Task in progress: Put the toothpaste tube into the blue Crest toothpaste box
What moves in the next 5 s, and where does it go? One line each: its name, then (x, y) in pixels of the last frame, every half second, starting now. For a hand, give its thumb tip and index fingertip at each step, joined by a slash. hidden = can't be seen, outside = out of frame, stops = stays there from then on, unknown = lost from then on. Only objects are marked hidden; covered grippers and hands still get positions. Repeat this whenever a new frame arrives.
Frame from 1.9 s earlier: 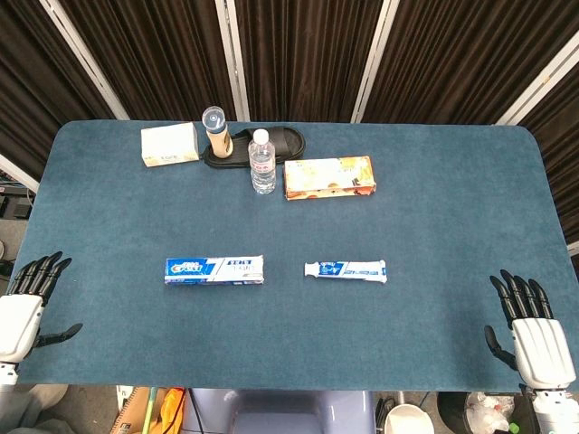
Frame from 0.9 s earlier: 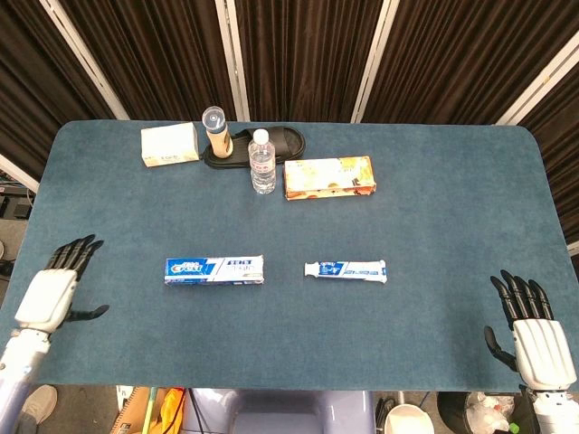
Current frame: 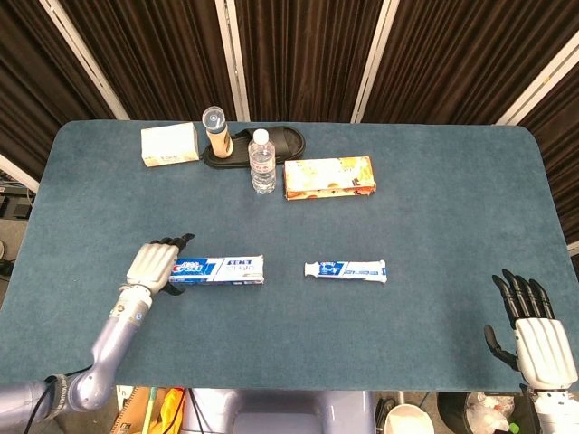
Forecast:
blue and white Crest toothpaste box: (214, 270) (214, 270) (217, 272) (191, 254) (153, 246) (137, 242) (136, 241) (134, 240) (138, 242) (154, 239) (179, 234)
blue and white toothpaste tube: (346, 270) (346, 270) (346, 270) (346, 270) (346, 270) (346, 270) (346, 270) (346, 270) (344, 268) (364, 252) (379, 228)
left robot hand: (183, 291)/(194, 235) (201, 290)/(211, 246) (207, 288)/(210, 257) (175, 275)/(179, 246) (143, 266)/(142, 234) (128, 261)/(126, 229) (127, 261)/(126, 229) (127, 260)/(124, 227) (130, 262)/(128, 229) (149, 259)/(146, 226) (174, 253)/(172, 222)
right robot hand: (488, 326)/(493, 276) (487, 326)/(493, 276) (488, 326)/(494, 276) (484, 320)/(489, 269) (423, 302)/(420, 254) (384, 290)/(376, 245) (369, 286)/(361, 248) (369, 286)/(361, 256) (367, 284)/(364, 261) (387, 264)/(383, 242) (406, 240)/(401, 217)

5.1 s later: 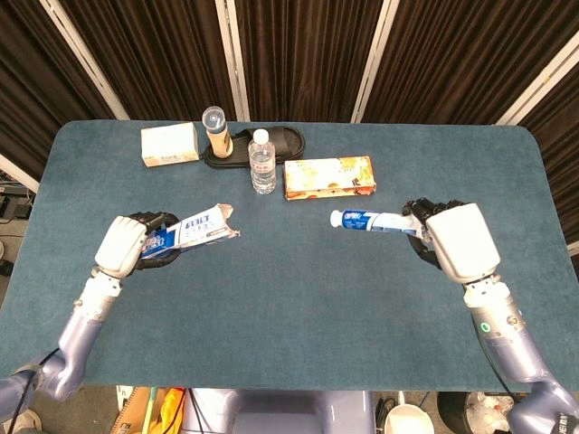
blue and white Crest toothpaste box: (184, 233) (222, 231) (238, 222) (261, 227) (271, 232) (281, 235) (298, 236) (319, 237) (332, 231) (340, 232) (335, 227)
blue and white toothpaste tube: (381, 222) (389, 200) (370, 212) (365, 215) (356, 225) (353, 230) (353, 236) (358, 237) (361, 233) (359, 232) (351, 225)
left robot hand: (179, 251)/(177, 221) (216, 246)/(217, 219) (236, 236)/(235, 206) (256, 241)/(257, 212) (269, 247)/(272, 215) (279, 249)/(283, 217) (296, 251)/(302, 218) (318, 252)/(325, 218) (328, 246)/(336, 211) (333, 247)/(339, 212) (324, 244)/(323, 209)
right robot hand: (409, 235)/(404, 212) (422, 214)/(417, 188) (404, 224)/(397, 197) (401, 227)/(394, 200) (393, 236)/(385, 210) (390, 241)/(382, 214) (391, 248)/(382, 221) (392, 251)/(383, 223) (398, 250)/(381, 198) (394, 246)/(381, 186) (408, 240)/(400, 179)

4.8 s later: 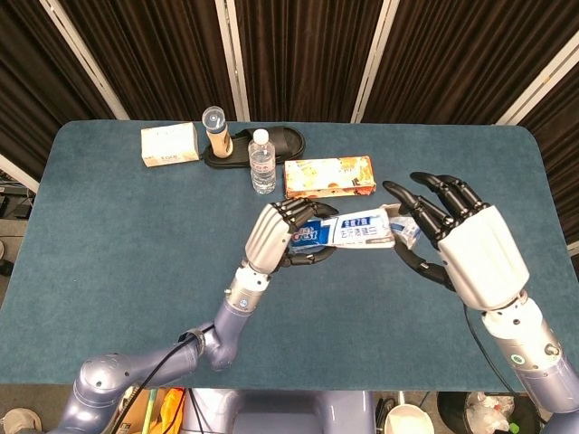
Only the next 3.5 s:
blue and white Crest toothpaste box: (343, 231) (323, 220) (260, 242) (208, 259) (203, 250) (223, 236) (236, 259) (235, 271)
blue and white toothpaste tube: (359, 231) (339, 217) (282, 240) (234, 256) (223, 245) (235, 232) hidden hidden
left robot hand: (335, 248)/(337, 212) (308, 240)/(302, 204) (250, 267)/(238, 221) (201, 287)/(184, 235) (194, 278)/(174, 237) (212, 257)/(201, 229) (225, 275)/(223, 247) (219, 293)/(216, 240)
right robot hand: (395, 241)/(384, 184) (426, 240)/(424, 172) (454, 229)/(470, 159) (475, 222)/(504, 150) (468, 226)/(495, 156) (466, 227)/(495, 156) (454, 234)/(480, 164) (450, 245)/(472, 176)

